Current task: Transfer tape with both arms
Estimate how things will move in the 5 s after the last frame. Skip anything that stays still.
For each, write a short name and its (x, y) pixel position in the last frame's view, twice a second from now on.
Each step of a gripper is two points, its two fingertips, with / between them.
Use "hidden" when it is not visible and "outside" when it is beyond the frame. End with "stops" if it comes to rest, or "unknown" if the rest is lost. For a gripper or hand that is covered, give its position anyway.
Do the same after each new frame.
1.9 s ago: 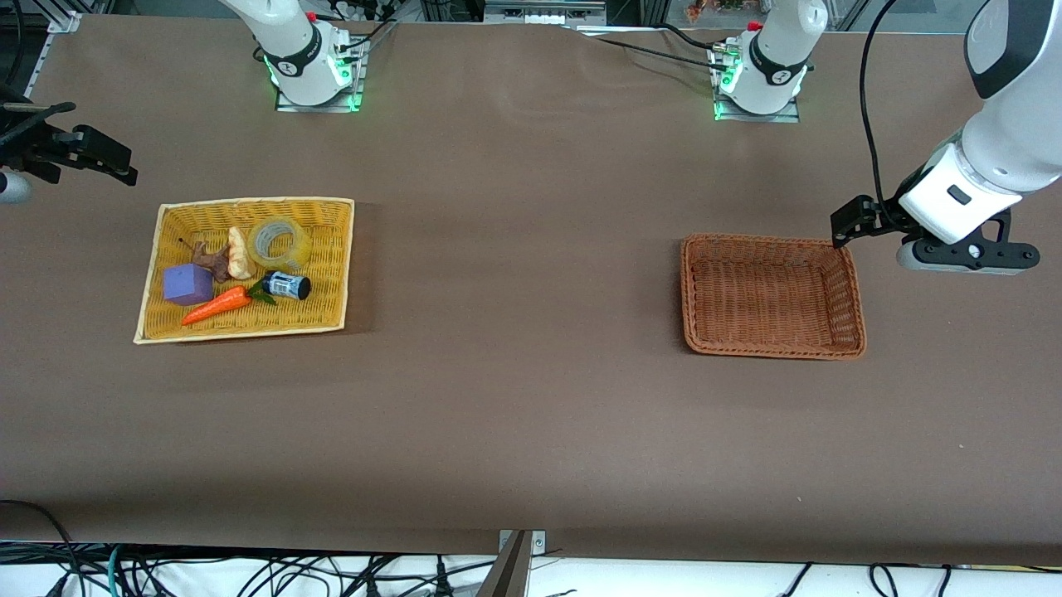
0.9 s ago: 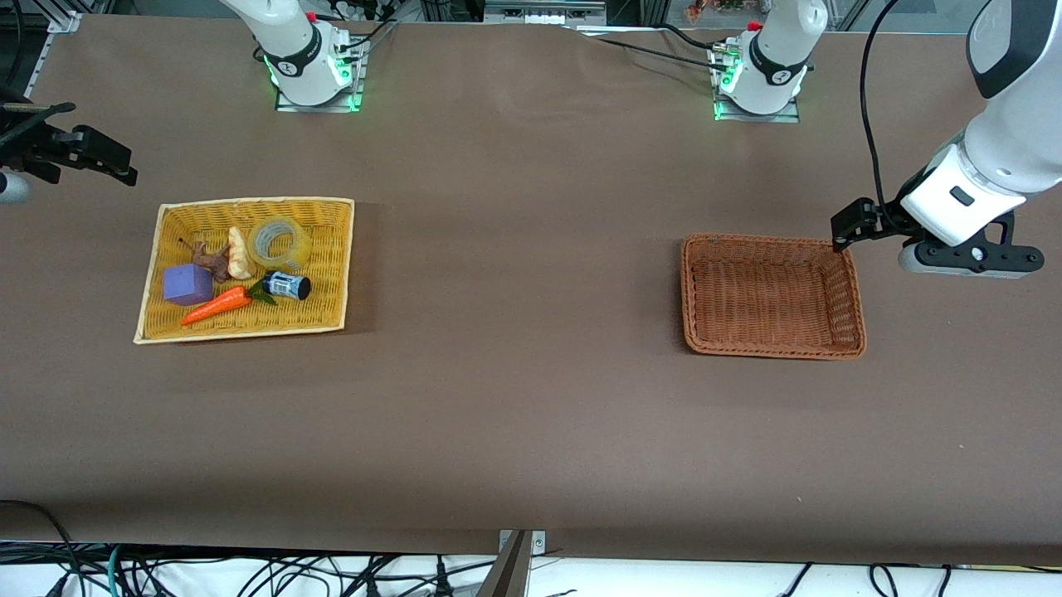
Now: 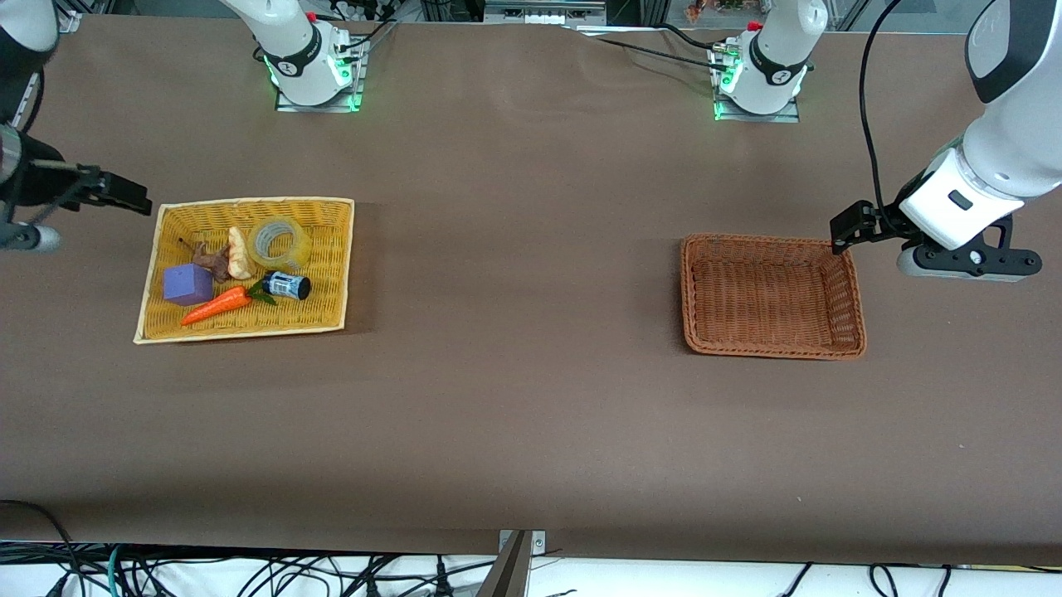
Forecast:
yellow tape roll: (280, 244) (280, 244) (280, 244) (280, 244) (280, 244) (281, 244) (316, 238) (351, 232) (377, 227) hidden hidden
robot's right gripper: (82, 206)/(147, 210) (170, 239)/(224, 247) (231, 237)/(276, 245) (270, 233)/(311, 242) (285, 238)/(325, 246) (296, 241)/(318, 244) (291, 240)/(301, 242) (315, 225)/(326, 227) (421, 222)/(432, 225) (494, 232)/(504, 236) (523, 241)/(533, 244)

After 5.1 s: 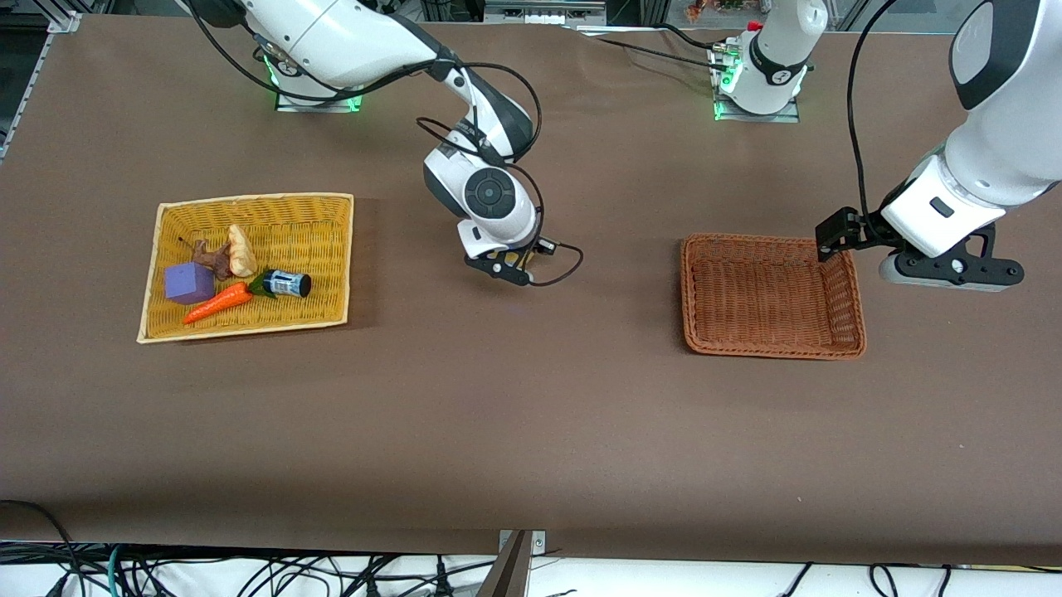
yellow tape roll: hidden hidden hidden hidden (511, 245) (511, 245) (511, 245) (512, 246) (522, 252) (573, 268) (680, 285)
robot's left gripper: (821, 255)/(886, 261) (807, 251)/(871, 259) (789, 241)/(853, 251) (723, 220)/(782, 228) (603, 229)/(656, 236) (533, 241)/(577, 249) (520, 240)/(560, 246) (527, 249)/(544, 251) (540, 252)/(550, 253) (595, 268)/(606, 268) (704, 288)/(716, 289)
robot's right gripper: (525, 245)/(534, 249) (518, 250)/(540, 257) (461, 278)/(512, 282) (301, 320)/(360, 321) (129, 301)/(195, 302) (53, 252)/(119, 258) (43, 205)/(110, 211) (56, 214)/(121, 220) stops

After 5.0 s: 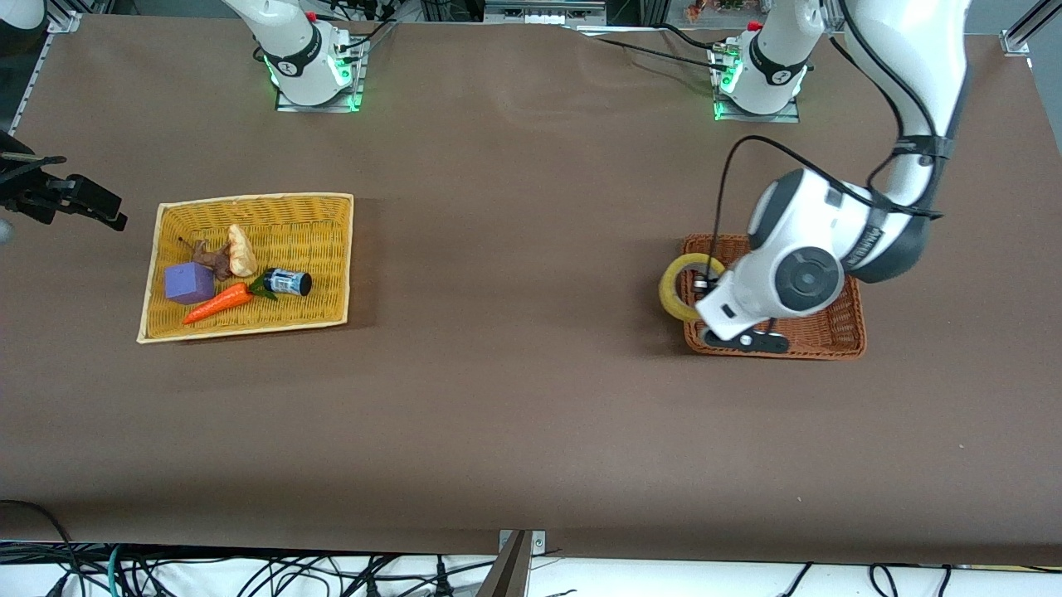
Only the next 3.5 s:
yellow tape roll: (690, 287) (747, 295) (776, 302) stops
robot's left gripper: (713, 288)/(725, 289) (783, 300)/(794, 302) (793, 304)/(803, 307) (782, 305)/(818, 317) (799, 303)/(851, 322) (860, 250)/(928, 264) (890, 225)/(961, 232) (889, 222)/(959, 229)

